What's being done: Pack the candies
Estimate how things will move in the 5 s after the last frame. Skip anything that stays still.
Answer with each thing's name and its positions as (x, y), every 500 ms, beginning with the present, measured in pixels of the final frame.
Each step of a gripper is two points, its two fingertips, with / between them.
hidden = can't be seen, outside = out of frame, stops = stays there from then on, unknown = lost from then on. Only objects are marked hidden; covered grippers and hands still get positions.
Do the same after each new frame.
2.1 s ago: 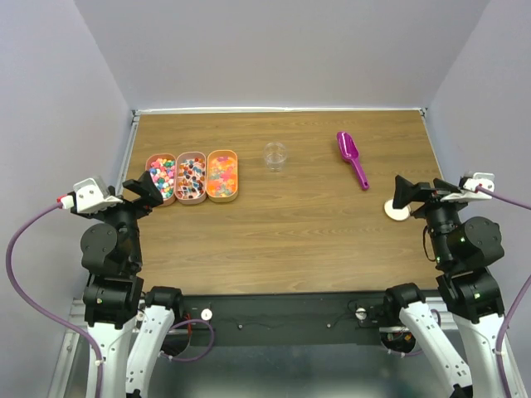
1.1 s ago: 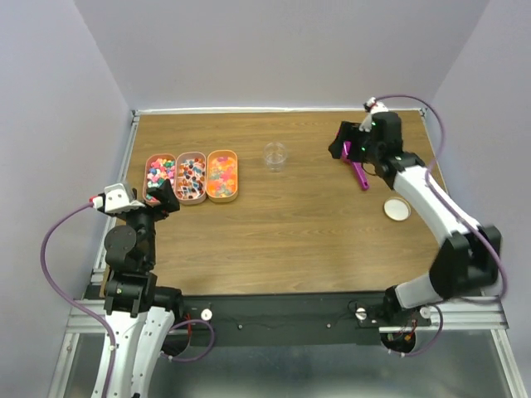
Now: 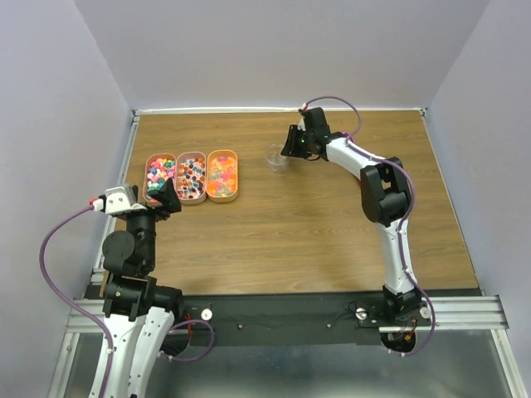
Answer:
clear plastic jar: (277, 158) (284, 158) (314, 209) (328, 218) stops
orange tray of star candies: (222, 176) (222, 176) (222, 176) (222, 176) (222, 176) (222, 176) (222, 176) (222, 176) (222, 176) (233, 179) (259, 190)
robot's left gripper: (138, 184)/(170, 177) (138, 184)/(170, 177) (139, 184)/(170, 177) (141, 183)/(173, 177) (141, 183)/(173, 177) (146, 182)/(176, 175) (185, 191)/(207, 183) (207, 199)/(226, 190) (212, 202)/(225, 193) (219, 198)/(226, 194) (239, 211)/(245, 208)
robot's right gripper: (281, 155)/(288, 155) (294, 158)/(294, 158) (329, 203)/(329, 203) (342, 213)/(342, 213) (339, 216)/(340, 216) (326, 204)/(352, 202) (329, 188)/(357, 186) (327, 201)/(354, 197) stops

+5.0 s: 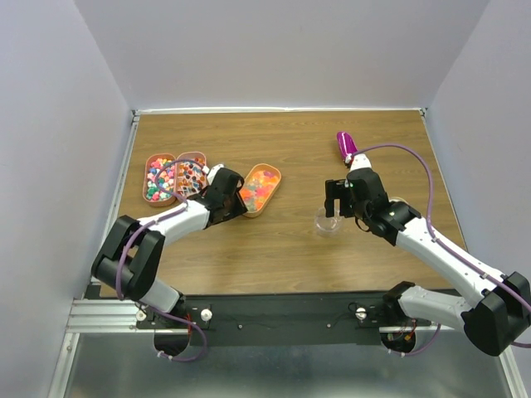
purple scoop: (352, 158) (352, 158) (352, 158) (352, 158) (352, 158) (352, 158) (349, 158) (346, 155) (332, 147) (273, 187) (270, 194)
robot's left gripper: (239, 211)/(245, 208) (231, 209)/(238, 207) (234, 209)/(235, 209) (230, 188)/(230, 188) (234, 187)/(239, 189) (216, 160)/(236, 165) (204, 143)/(225, 145) (207, 143)/(228, 145) (216, 144)/(235, 146) (225, 157)/(242, 158) (238, 173)/(247, 173)
robot's right gripper: (326, 203)/(353, 199) (326, 203)/(353, 199) (327, 203)/(354, 199) (324, 204)/(351, 199) (342, 182)/(368, 181) (347, 181)/(368, 178) (345, 180)/(360, 176) (350, 178)/(355, 177) (337, 159)/(342, 157) (289, 208)/(292, 203) (285, 214)/(288, 210)

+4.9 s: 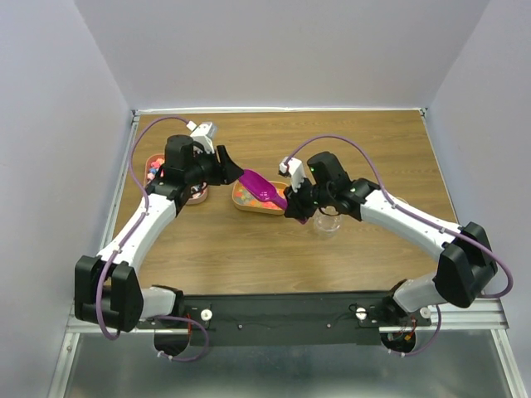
purple scoop: (270, 193) (271, 196) (272, 211) (270, 199) (269, 196) (270, 197) (280, 195) (295, 190) (301, 191) (297, 193) (293, 194)
robot's left gripper: (233, 170)/(244, 171) (249, 179)/(249, 179) (250, 195)/(250, 195) (244, 181)/(244, 181) (245, 184)/(245, 184) (245, 184)/(245, 184) (227, 165)/(239, 160) (225, 181)/(239, 181) (228, 180)/(238, 181) stops
robot's right gripper: (285, 214)/(288, 209) (287, 217)/(290, 212) (288, 218)/(297, 201) (284, 216)/(294, 197) (283, 210)/(288, 200) (284, 209)/(287, 203) (292, 209)/(295, 203) (310, 201)/(313, 195) (312, 197)/(314, 191) (307, 200)/(308, 194) (302, 197)/(304, 191)

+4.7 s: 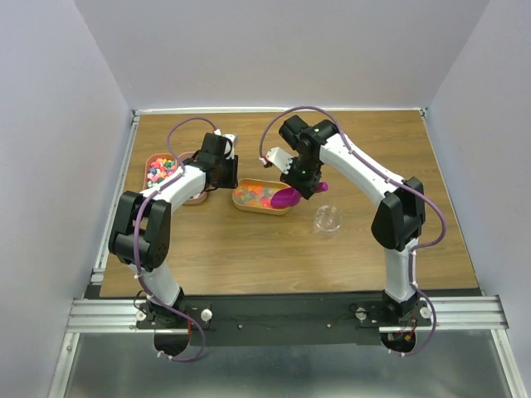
purple scoop: (296, 194) (291, 194) (288, 193) (287, 193) (286, 192) (282, 193) (277, 194) (273, 195) stops
robot's left gripper: (230, 183)/(237, 184) (232, 182)/(240, 182) (235, 182)/(242, 182) (229, 182)/(237, 183) (233, 188)/(238, 188) (236, 189)/(238, 189) (239, 190)/(241, 190) (239, 190)/(241, 190) (239, 190)/(240, 190) (234, 186)/(236, 186) (233, 185)/(235, 185)
robot's right gripper: (306, 198)/(308, 193) (299, 196)/(301, 190) (298, 199)/(300, 193) (297, 197)/(299, 191) (297, 196)/(298, 190) (294, 198)/(296, 193) (289, 196)/(290, 191) (286, 203)/(288, 198) stops

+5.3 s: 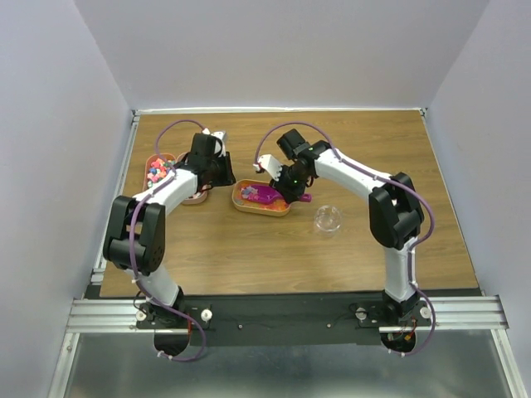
clear plastic jar: (328, 221) (328, 221) (328, 221) (328, 221) (328, 221) (328, 221) (328, 221) (327, 222) (308, 223) (280, 216) (275, 207)
orange tray of star candies: (262, 198) (262, 198) (262, 198) (262, 198) (262, 198) (262, 198) (262, 198) (262, 198) (262, 197) (260, 193) (257, 187)
purple scoop: (272, 195) (273, 191) (280, 188) (295, 189) (325, 179) (340, 169) (344, 167) (344, 168) (341, 170) (337, 170) (327, 176)
robot's left gripper: (229, 180)/(235, 180) (216, 164)/(228, 163) (214, 161)/(227, 160) (224, 158)/(237, 159) (259, 174)/(272, 179) (312, 201)/(323, 207) (314, 212)/(324, 216) (316, 215)/(317, 216) (297, 216)/(297, 216) (265, 208)/(265, 208) (260, 201)/(263, 202)
robot's right gripper: (286, 202)/(288, 197) (285, 196)/(287, 191) (292, 197)/(294, 191) (308, 203)/(312, 198) (331, 197)/(337, 194) (346, 183)/(353, 181) (349, 184)/(355, 182) (349, 186)/(355, 183) (345, 187)/(351, 185) (343, 186)/(349, 184) (336, 188)/(342, 186)

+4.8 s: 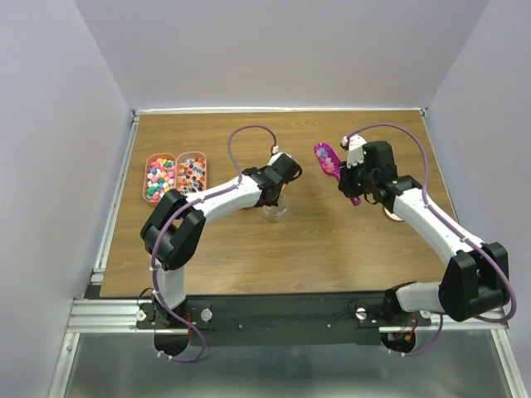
purple scoop: (334, 170) (316, 186) (299, 205) (297, 213) (296, 216) (296, 214) (293, 211) (291, 208) (291, 208) (291, 211) (290, 213)
robot's left gripper: (263, 199)/(263, 199) (257, 195)/(267, 199) (192, 152)/(216, 151) (175, 154)/(200, 150) (173, 153)/(199, 149) stops
robot's right gripper: (340, 186)/(346, 184) (323, 202)/(328, 198) (307, 221)/(312, 217) (305, 230)/(311, 226) (305, 228)/(311, 225) (305, 226)/(311, 223) (302, 222)/(308, 218) (298, 215)/(303, 212) (301, 221)/(307, 217) (300, 222)/(305, 219) (297, 224)/(303, 221)

